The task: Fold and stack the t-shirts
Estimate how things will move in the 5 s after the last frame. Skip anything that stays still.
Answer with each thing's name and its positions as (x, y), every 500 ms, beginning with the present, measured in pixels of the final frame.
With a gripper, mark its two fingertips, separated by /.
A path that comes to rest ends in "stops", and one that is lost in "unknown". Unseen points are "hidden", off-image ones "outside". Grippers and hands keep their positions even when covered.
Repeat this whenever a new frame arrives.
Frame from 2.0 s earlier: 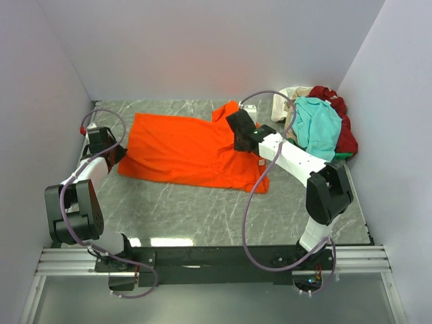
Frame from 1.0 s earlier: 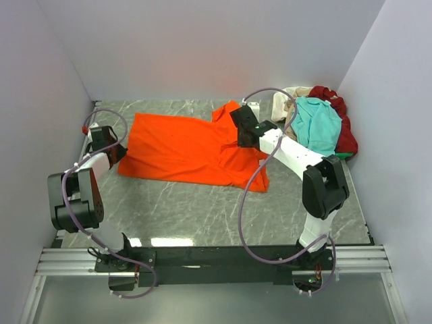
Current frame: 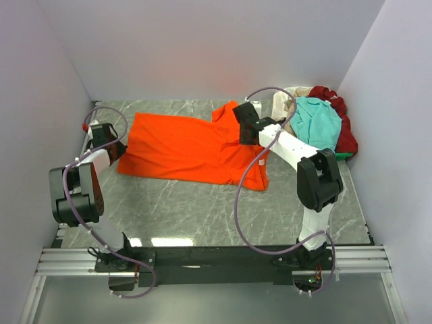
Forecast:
robot's left gripper: (123, 149)/(123, 149) (116, 159)/(129, 145) (123, 166)/(137, 152) (127, 167)/(140, 153) (125, 167)/(138, 153) (122, 167)/(134, 153) (121, 167)/(133, 152) (119, 169)/(131, 154) (121, 158)/(137, 144) (139, 163)/(154, 150) (139, 165)/(152, 152)
robot's right gripper: (249, 141)/(249, 141) (249, 151)/(264, 151) (254, 181)/(266, 181) (257, 185)/(268, 185) (259, 187)/(265, 188) (264, 189)/(264, 189) (269, 186)/(269, 186) (267, 186)/(276, 187) (253, 165)/(263, 166) (239, 171)/(247, 172) (243, 180)/(250, 180)

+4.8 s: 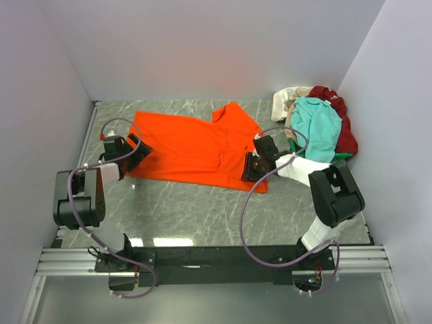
orange t-shirt: (196, 148) (199, 156) (199, 156) (199, 157) (199, 157) (199, 163) (199, 171) (199, 172) (199, 172) (199, 172) (200, 176)
robot's left gripper: (139, 163)/(152, 149) (138, 177)/(151, 163) (131, 179)/(146, 165) (139, 170)/(154, 157) (144, 172)/(159, 160) (144, 181)/(158, 168) (139, 187)/(153, 173) (135, 165)/(151, 152) (141, 164)/(156, 152) (139, 170)/(151, 156) (138, 178)/(148, 164)
robot's right gripper: (242, 179)/(249, 180) (247, 185)/(255, 185) (251, 186)/(259, 187) (232, 165)/(240, 165) (232, 177)/(239, 177) (233, 185)/(240, 185) (235, 194)/(243, 194) (235, 183)/(244, 182) (228, 166)/(237, 166) (228, 177)/(237, 177) (230, 181)/(238, 182)

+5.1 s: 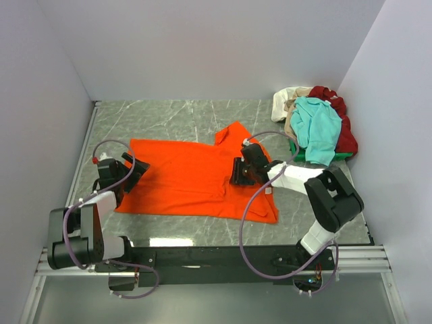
robot's left gripper: (137, 180)/(148, 165) (133, 182)/(144, 166) (124, 157)/(138, 143) (123, 155)/(138, 142) stops
robot's right gripper: (230, 182)/(238, 183) (235, 182)/(244, 182) (242, 120)/(251, 122) (238, 120)/(246, 121) (238, 125)/(246, 126) (238, 129)/(243, 129) (240, 130)/(240, 130) (235, 118)/(242, 118) (234, 120)/(241, 120) (234, 121)/(242, 122) (235, 123)/(241, 124)

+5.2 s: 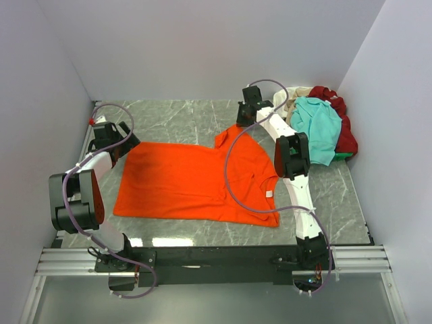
orange t-shirt: (200, 180) (200, 180) (200, 180) (200, 180) (200, 180) (201, 179) (201, 175) (202, 167) (201, 170) (200, 176) (200, 178)
robot's left gripper: (122, 152)/(138, 140) (119, 149)/(135, 136) (117, 140)/(130, 132) (127, 143)/(133, 139) (131, 142)/(134, 141) (134, 141)/(134, 141) (136, 134)/(136, 134) (140, 124)/(140, 124) (136, 134)/(136, 134) (131, 143)/(131, 143) (127, 145)/(127, 145)
robot's right gripper: (237, 124)/(239, 124) (242, 129)/(242, 129) (242, 126)/(242, 126) (241, 126)/(241, 126) (241, 126)/(241, 126) (241, 125)/(241, 125) (245, 107)/(245, 107) (247, 107)/(247, 107) (251, 131)/(251, 131) (255, 149)/(255, 149) (263, 156)/(263, 156)

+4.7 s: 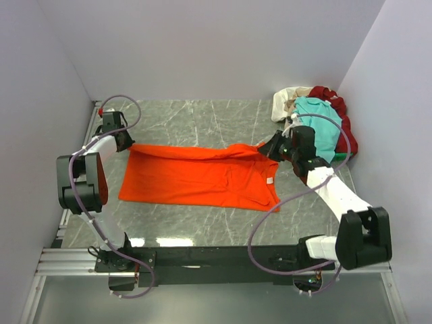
robot's left gripper: (129, 144)/(129, 144) (126, 150)/(126, 150) (124, 156)/(124, 156) (121, 163)/(122, 163) (111, 168)/(119, 162) (126, 158)/(134, 152) stops
robot's right gripper: (258, 149)/(258, 149) (263, 164)/(263, 164) (262, 176)/(262, 176) (262, 185)/(262, 185) (257, 194)/(261, 195) (249, 179)/(258, 180) (231, 164)/(240, 165) (229, 165)/(238, 165) (230, 169)/(231, 169) (230, 167)/(230, 167) (226, 181)/(226, 181)

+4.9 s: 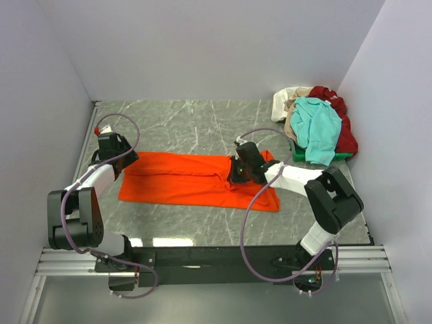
robot's left gripper: (129, 159)/(137, 154) (129, 159)/(137, 154) (129, 160)/(137, 155) (131, 159)/(139, 154) (144, 161)/(152, 157) (145, 172)/(153, 168) (143, 173)/(151, 168) (145, 168)/(153, 163) (144, 165)/(152, 160) (140, 162)/(147, 157) (134, 160)/(140, 154)
robot's right gripper: (228, 179)/(228, 179) (224, 184)/(224, 184) (221, 190)/(227, 190) (230, 173)/(238, 173) (232, 187)/(240, 187) (230, 188)/(237, 188) (230, 188)/(237, 188) (227, 172)/(235, 172) (252, 152)/(260, 154) (260, 154)/(268, 157) (266, 156)/(266, 156)

